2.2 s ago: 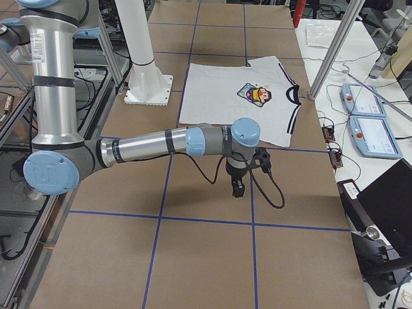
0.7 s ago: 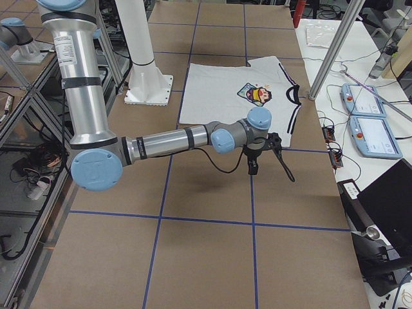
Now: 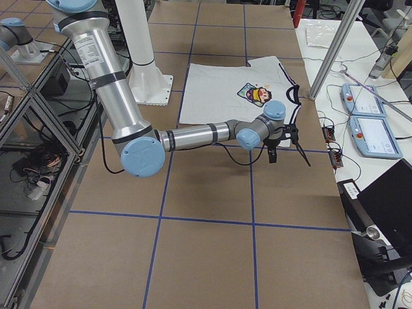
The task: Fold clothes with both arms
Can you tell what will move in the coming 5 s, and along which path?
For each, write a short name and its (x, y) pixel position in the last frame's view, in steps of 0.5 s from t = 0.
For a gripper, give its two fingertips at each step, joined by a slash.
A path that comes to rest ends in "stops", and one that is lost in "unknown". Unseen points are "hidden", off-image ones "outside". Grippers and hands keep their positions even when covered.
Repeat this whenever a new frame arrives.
robot's right gripper: (276, 142)/(278, 158) (282, 140)/(284, 154) (291, 137)/(293, 150) (293, 138)/(294, 150) (292, 142)/(293, 149) (292, 142)/(293, 147) (290, 142)/(291, 149) (288, 144)/(289, 149) (289, 144)/(289, 144) (284, 125)/(284, 125) (279, 109)/(279, 109)

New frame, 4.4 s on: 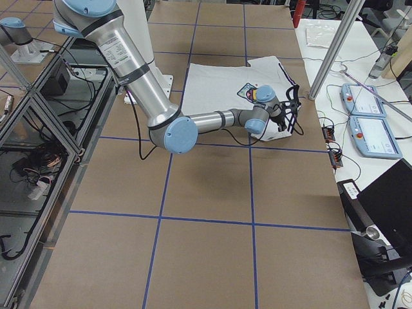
robot's left gripper: outside outside outside outside outside (248, 9)/(247, 13) (255, 25)/(256, 29) (264, 38)/(266, 42) (271, 47)/(274, 51) (272, 53)/(275, 57) (271, 55)/(274, 59)
robot's right gripper: (286, 130)/(286, 130) (279, 111)/(279, 111) (282, 104)/(282, 104) (284, 106)/(284, 106) (282, 93)/(282, 100) (268, 85)/(267, 97) (254, 85)/(253, 99) (246, 84)/(246, 99) stops

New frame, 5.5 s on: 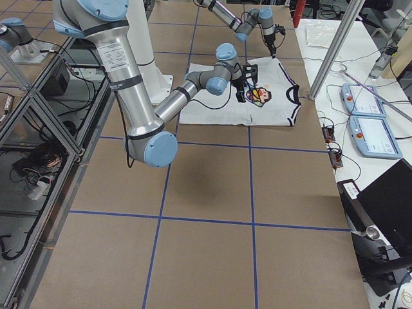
robot's left gripper: (272, 56)/(274, 59) (274, 58)/(274, 58) (276, 61)/(277, 62) (276, 69)/(276, 70) (280, 71)/(280, 71) (280, 71)/(282, 73) (268, 64)/(270, 67) (245, 50)/(246, 51) (238, 46)/(239, 47) stops
robot's right gripper: (245, 87)/(244, 102) (245, 88)/(244, 102) (245, 89)/(244, 103) (246, 91)/(245, 105) (246, 92)/(245, 106) (246, 92)/(245, 106) (241, 90)/(236, 104) (215, 93)/(208, 105) (193, 101)/(184, 111) (188, 107)/(178, 117) (186, 112)/(177, 120)

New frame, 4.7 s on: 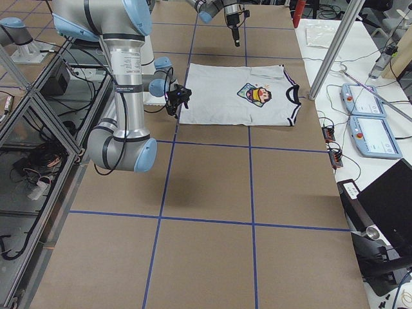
robot's left gripper: (237, 46)/(238, 47) (237, 47)/(238, 48) (237, 48)/(238, 49) (237, 48)/(238, 49) (237, 48)/(238, 49) (237, 49)/(238, 50) (232, 52)/(234, 53) (213, 60)/(215, 62) (197, 61)/(200, 64) (193, 62)/(196, 66) (192, 62)/(194, 66)
robot's right gripper: (187, 109)/(177, 118) (186, 113)/(177, 121) (184, 115)/(176, 122) (184, 115)/(176, 122) (184, 117)/(176, 124) (182, 120)/(179, 123) (181, 117)/(181, 117) stops

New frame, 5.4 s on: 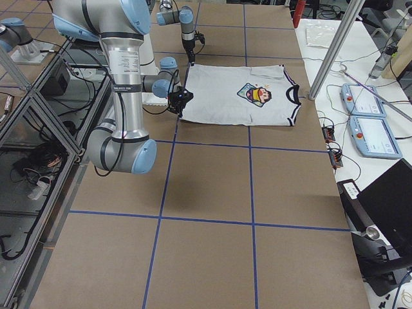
white T-shirt with cartoon print: (239, 95) (239, 95) (239, 95) (237, 95) (231, 93) (230, 93) (235, 93) (243, 93) (251, 93) (253, 94) (256, 94)
robot's left gripper: (190, 63)/(192, 67) (190, 64)/(191, 67) (190, 64)/(191, 66) (190, 64)/(190, 64) (184, 59)/(184, 59) (179, 54)/(179, 54) (206, 50)/(206, 50) (239, 49)/(239, 49) (256, 53)/(256, 53) (263, 56)/(263, 57) (267, 59)/(267, 59)
robot's right gripper: (181, 117)/(181, 117) (181, 117)/(181, 117) (181, 117)/(181, 117) (181, 116)/(181, 117) (175, 114)/(174, 115) (173, 109)/(173, 109) (201, 103)/(201, 103) (237, 101)/(237, 101) (262, 108)/(262, 108) (275, 112)/(275, 112) (280, 115)/(280, 115)

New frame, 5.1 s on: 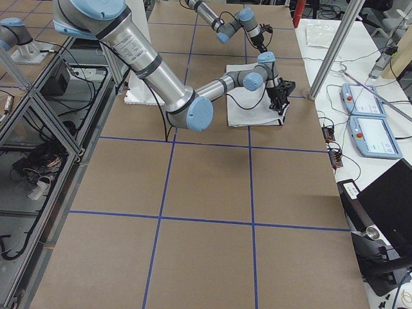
white T-shirt with cartoon print: (256, 95) (256, 95) (256, 95) (256, 95) (256, 95) (256, 95) (256, 95) (256, 95) (256, 94) (239, 99) (224, 103)
robot's left gripper: (267, 59)/(267, 60) (267, 60)/(267, 60) (268, 58)/(269, 59) (271, 53)/(272, 55) (271, 53)/(273, 55) (271, 53)/(273, 55) (271, 53)/(273, 54) (271, 53)/(273, 54) (271, 53)/(273, 54) (268, 52)/(269, 53) (258, 50)/(260, 50)
robot's right gripper: (281, 115)/(281, 115) (281, 116)/(281, 116) (282, 115)/(280, 118) (280, 115)/(277, 120) (253, 115)/(248, 121) (238, 116)/(231, 123) (236, 119)/(229, 125) (235, 121)/(229, 126) (231, 120)/(231, 121) (211, 109)/(211, 110) (175, 105)/(174, 105)

